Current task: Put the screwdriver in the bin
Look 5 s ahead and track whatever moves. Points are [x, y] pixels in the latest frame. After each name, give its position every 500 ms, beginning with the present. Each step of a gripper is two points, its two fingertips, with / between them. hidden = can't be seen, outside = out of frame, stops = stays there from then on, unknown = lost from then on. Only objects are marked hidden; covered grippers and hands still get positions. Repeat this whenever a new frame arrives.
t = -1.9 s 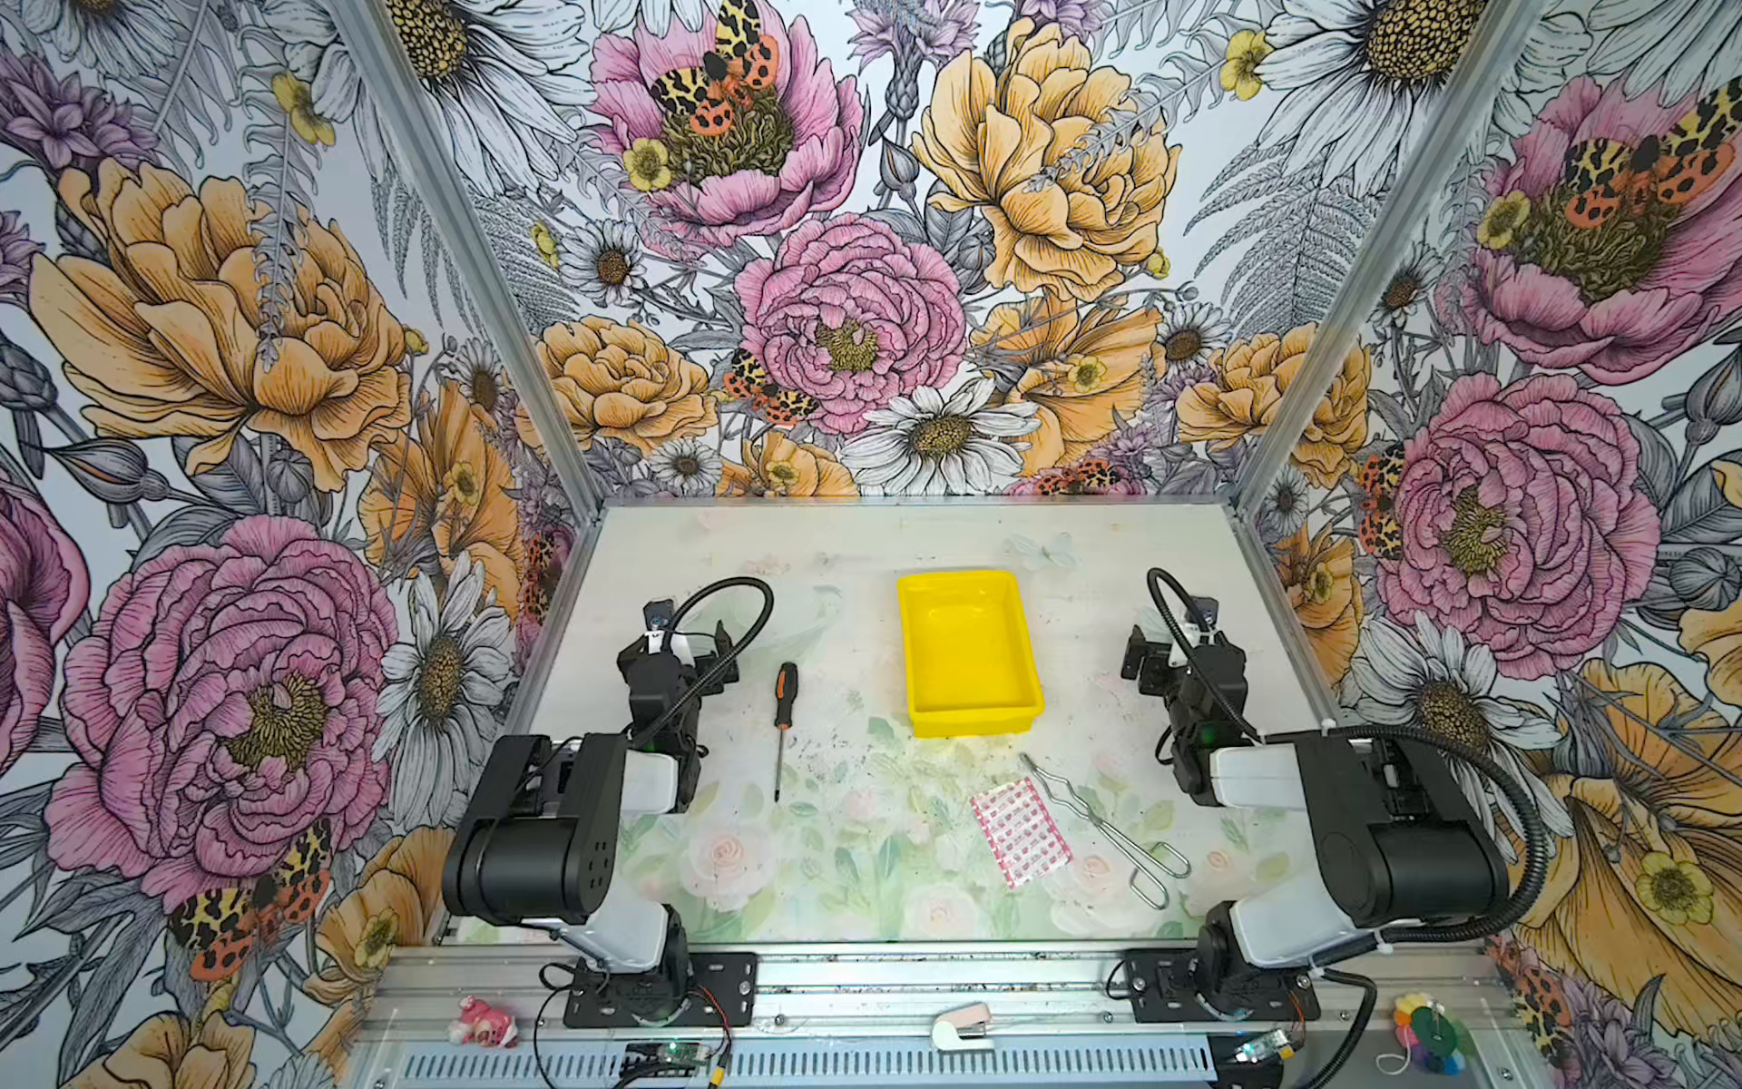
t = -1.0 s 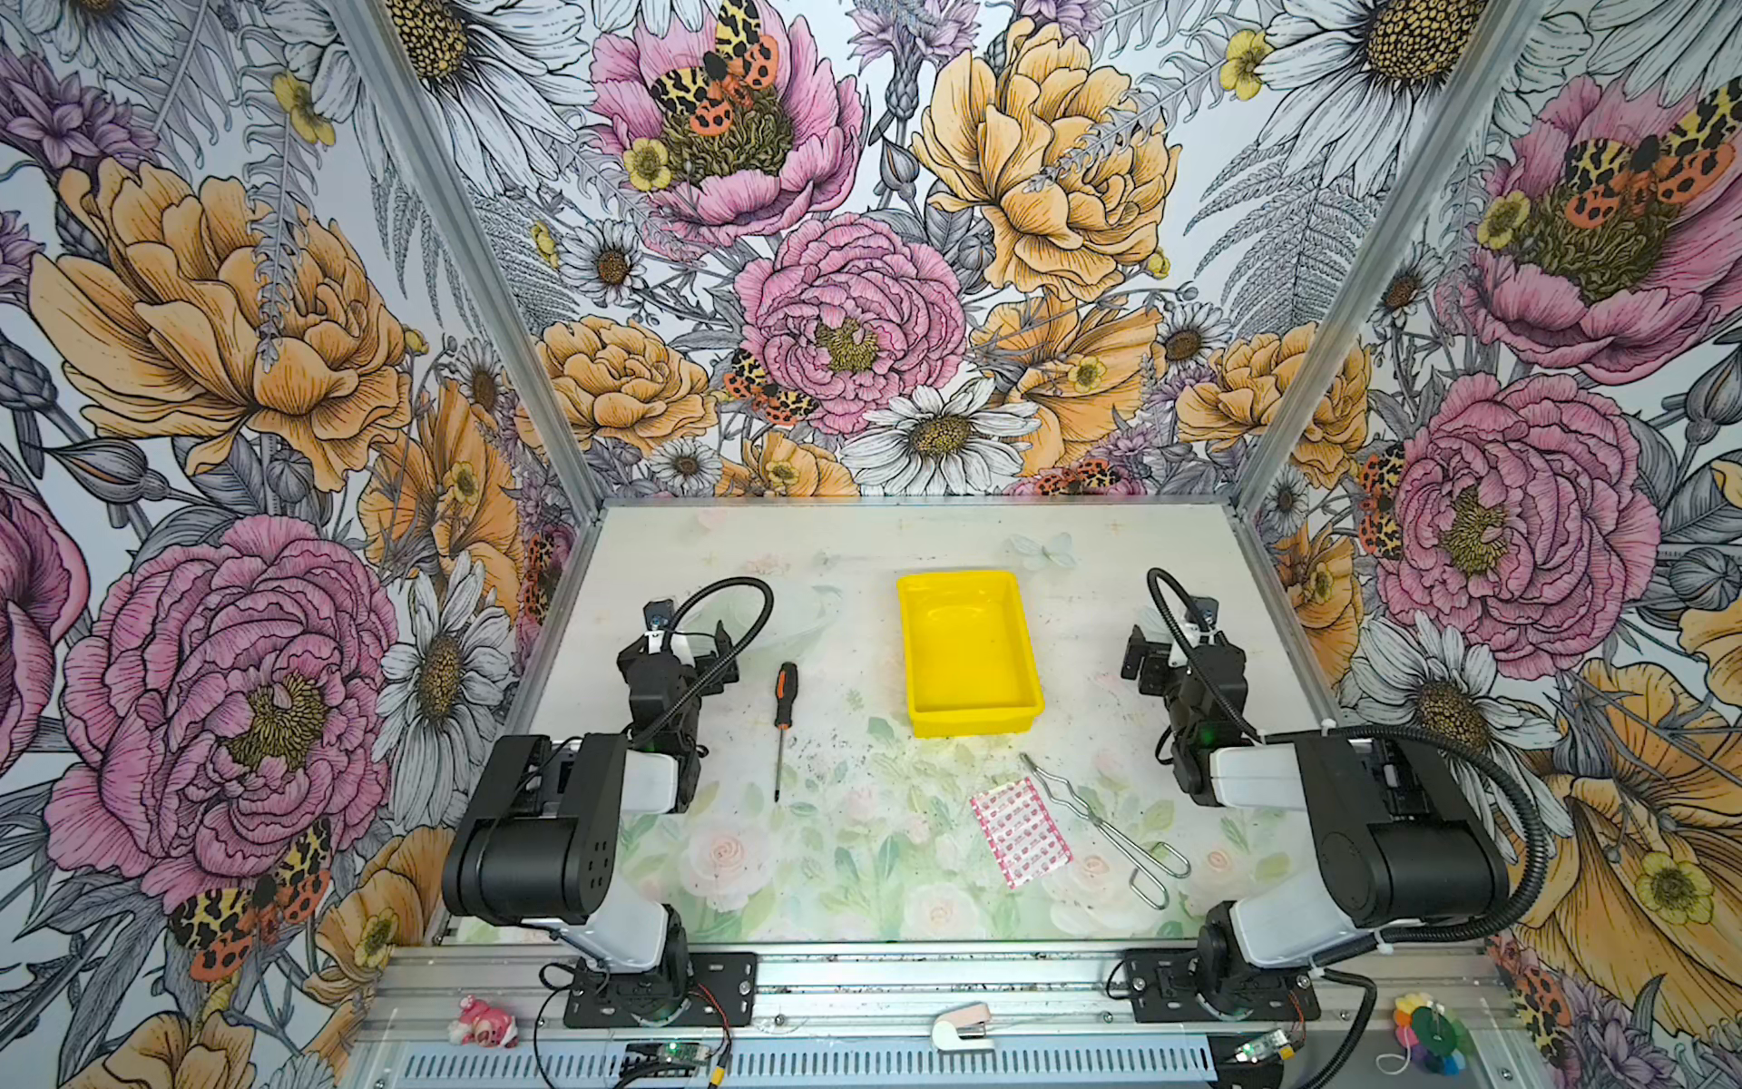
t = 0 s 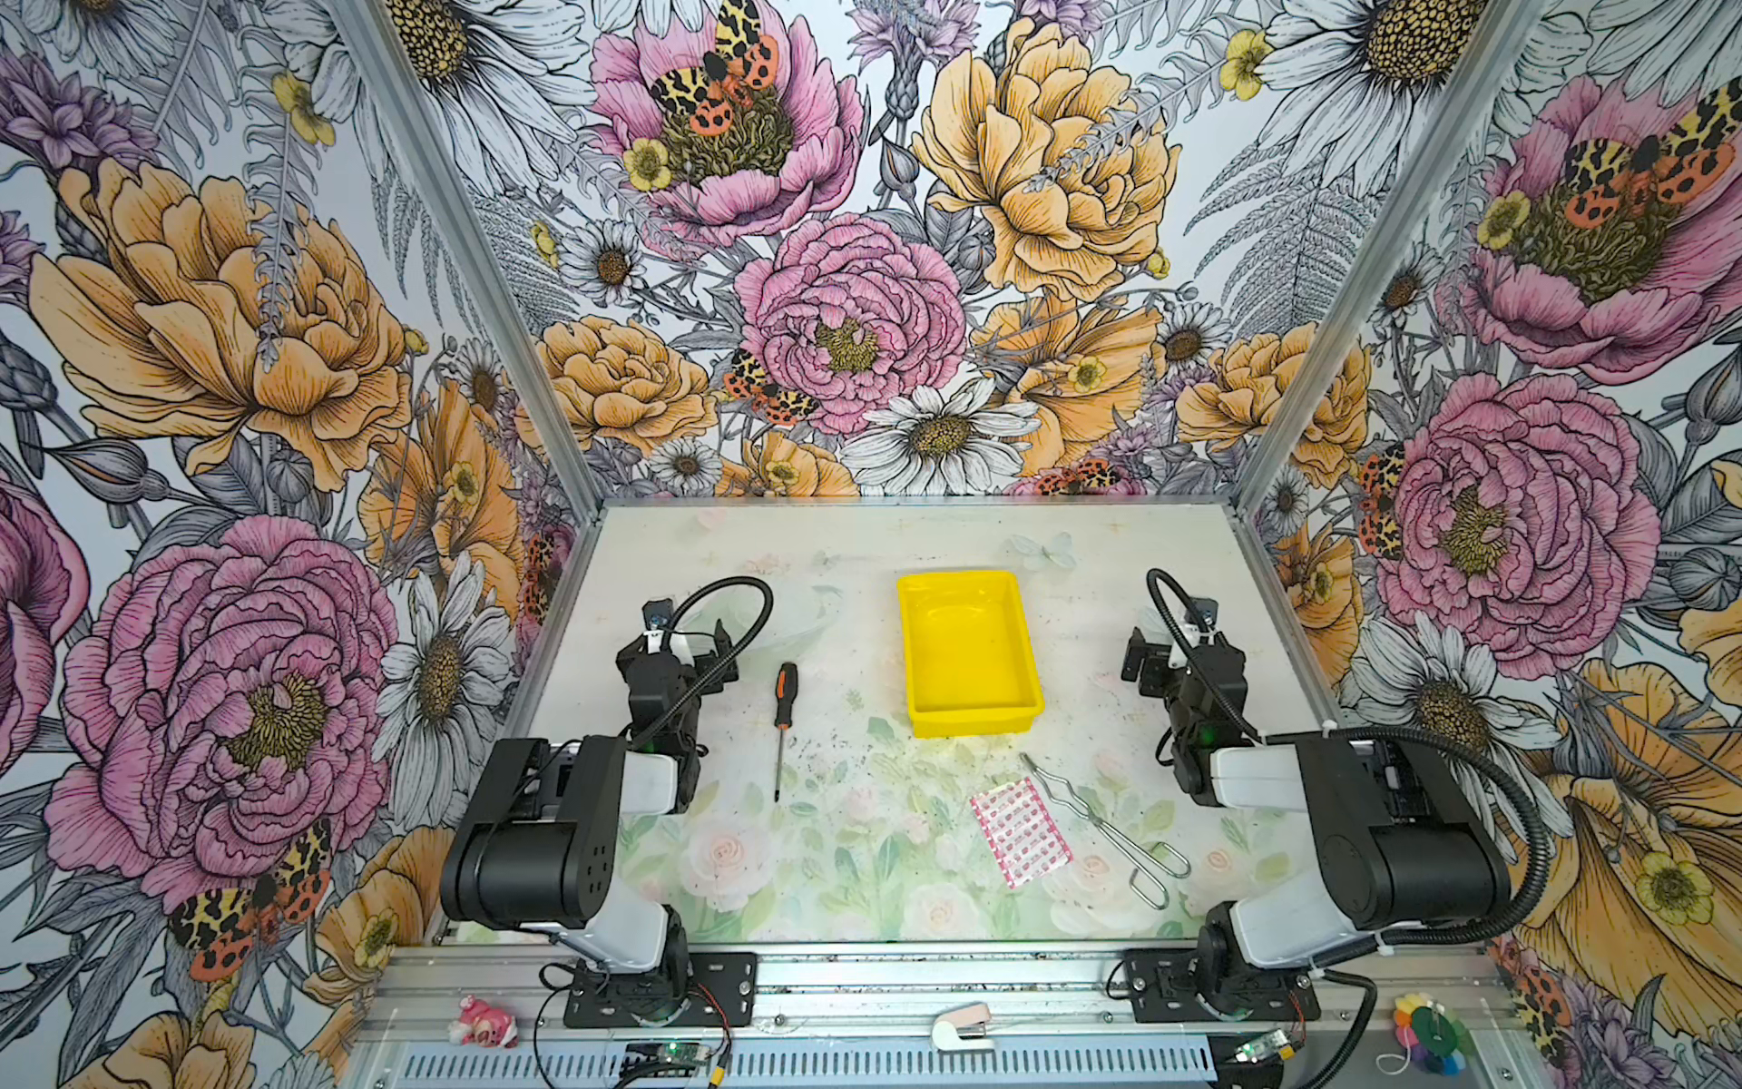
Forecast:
black and orange screwdriver: [781, 724] [781, 724] [781, 724] [781, 724] [781, 724] [781, 724] [781, 724] [781, 724] [801, 719] [841, 685] [902, 649]
left gripper: [642, 634]/[721, 623] [628, 627]/[710, 613] [623, 631]/[712, 618] [648, 652]/[731, 639] [711, 679]/[783, 678] [737, 700]/[808, 683] [752, 702]/[814, 687] [769, 697]/[799, 694] [786, 692]/[810, 689] [825, 658]/[849, 655] [886, 623]/[911, 621]
right gripper: [1132, 632]/[1203, 629] [1135, 614]/[1209, 615] [1097, 607]/[1173, 610] [1054, 612]/[1121, 615] [980, 666]/[1035, 651] [938, 737]/[991, 704] [922, 776]/[974, 733] [918, 778]/[972, 735] [922, 771]/[977, 730] [963, 726]/[1017, 698] [1011, 694]/[1071, 681]

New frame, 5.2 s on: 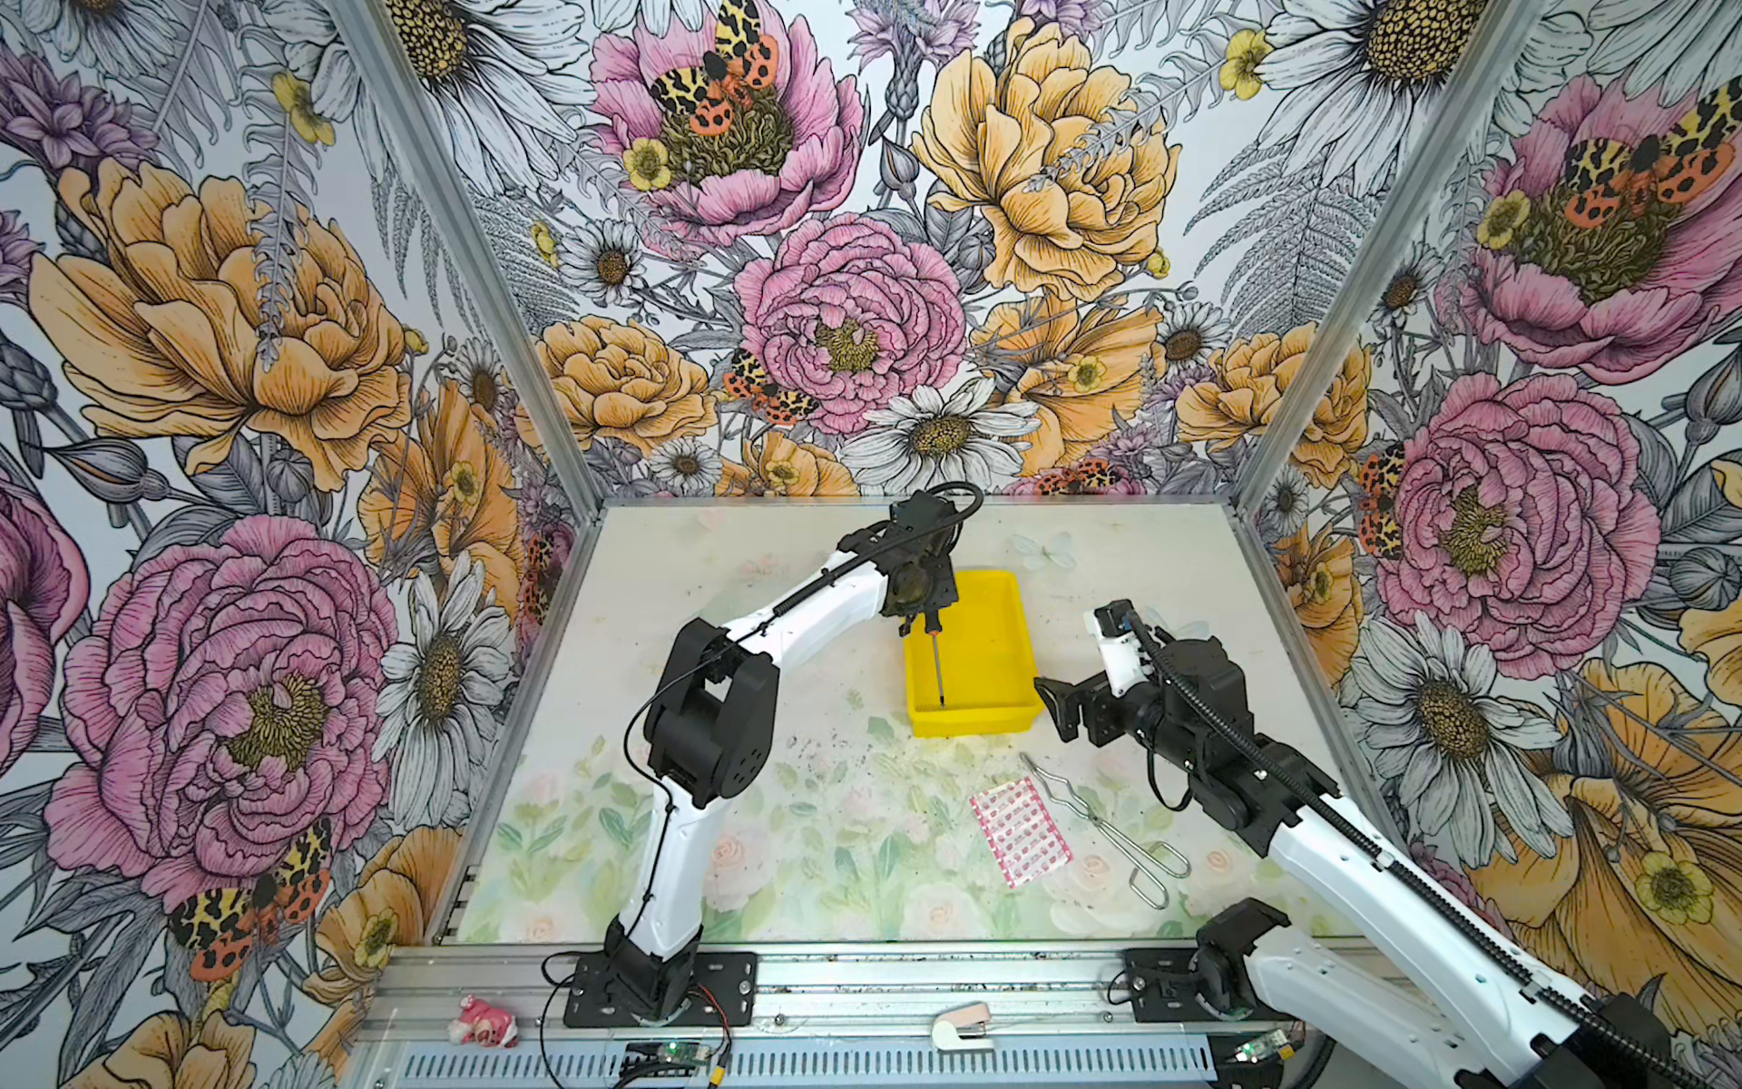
left gripper: [917, 607]/[942, 604] [935, 611]/[959, 609] [937, 622]/[962, 620] [937, 630]/[967, 625] [931, 632]/[974, 623] [928, 612]/[982, 604] [882, 608]/[949, 603] [784, 627]/[858, 624] [664, 641]/[743, 638] [622, 668]/[707, 658] [606, 695]/[694, 671]
right gripper: [1034, 681]/[1097, 675] [1040, 681]/[1106, 675] [1042, 681]/[1107, 675] [1042, 681]/[1108, 675] [1042, 681]/[1108, 675] [1045, 678]/[1110, 673] [1050, 675]/[1115, 672] [1063, 672]/[1129, 670] [1127, 661]/[1198, 678] [1165, 690]/[1240, 709] [1167, 695]/[1246, 703]

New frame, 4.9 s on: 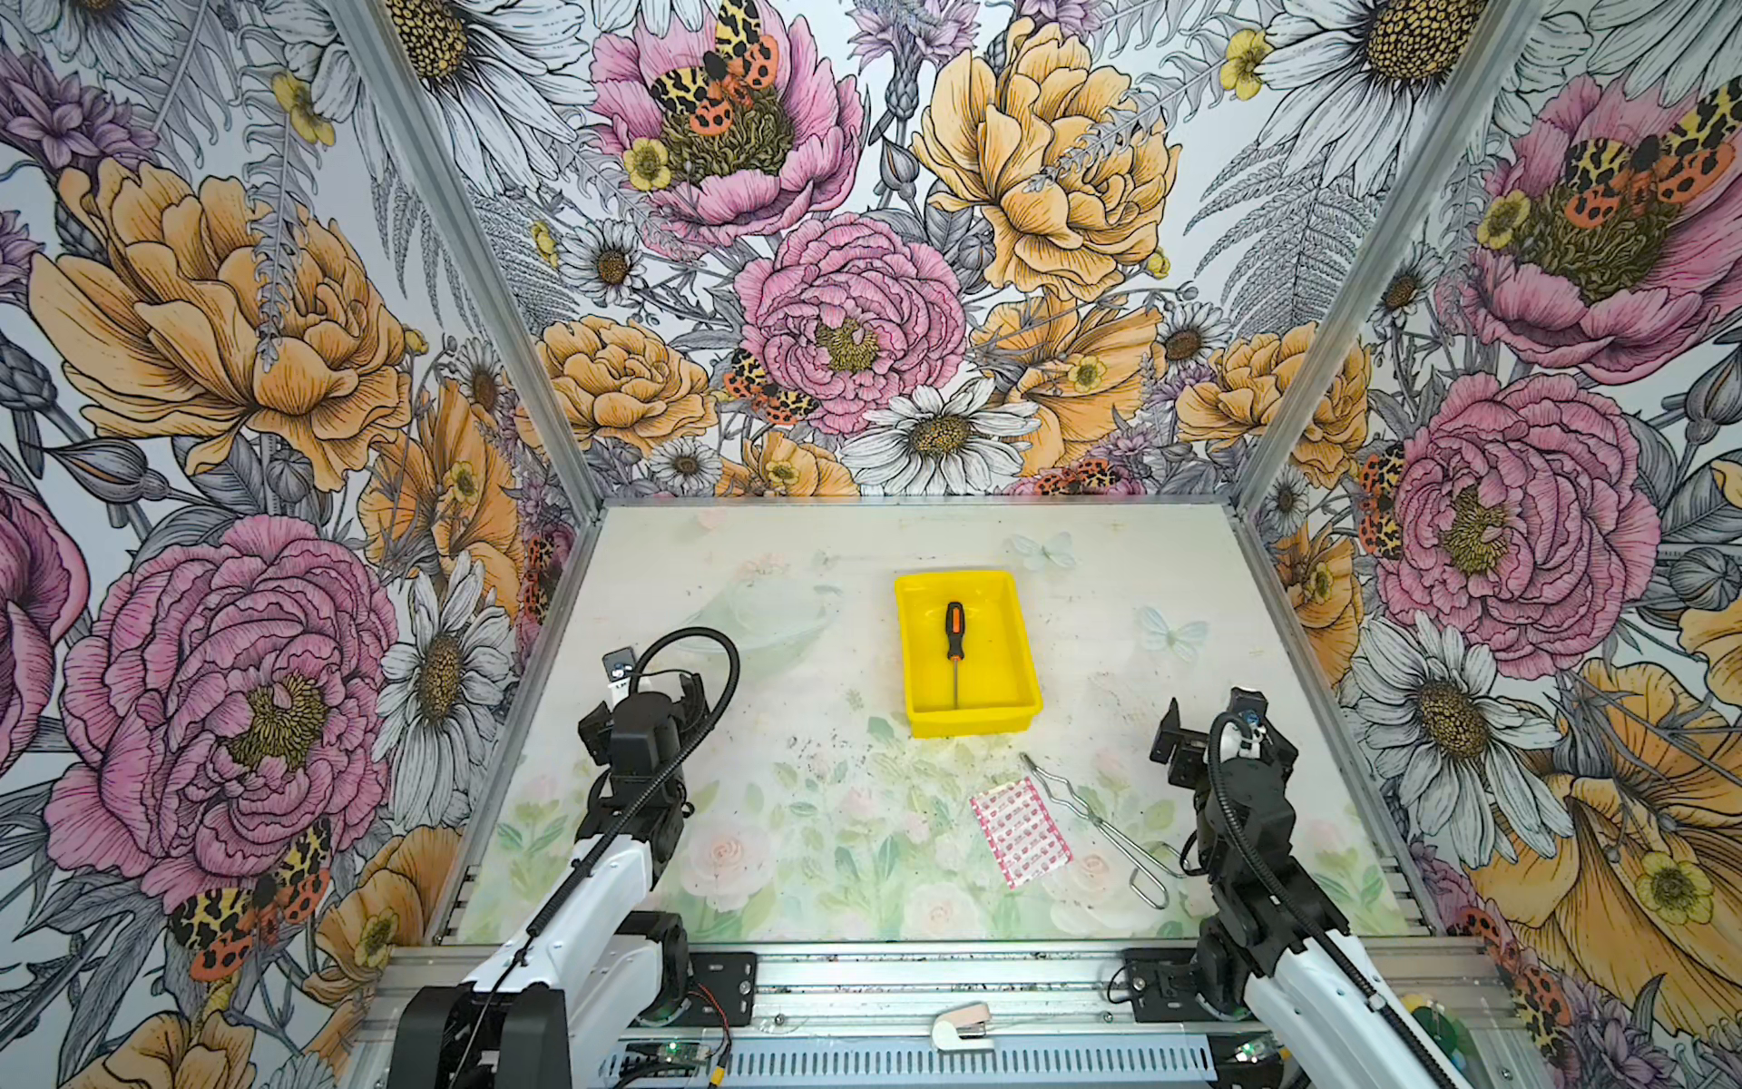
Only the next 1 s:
left gripper: [604, 702]/[691, 678] [612, 675]/[700, 651] [615, 648]/[697, 629]
right gripper: [1173, 700]/[1252, 711] [1149, 681]/[1228, 683] [1138, 651]/[1211, 653]

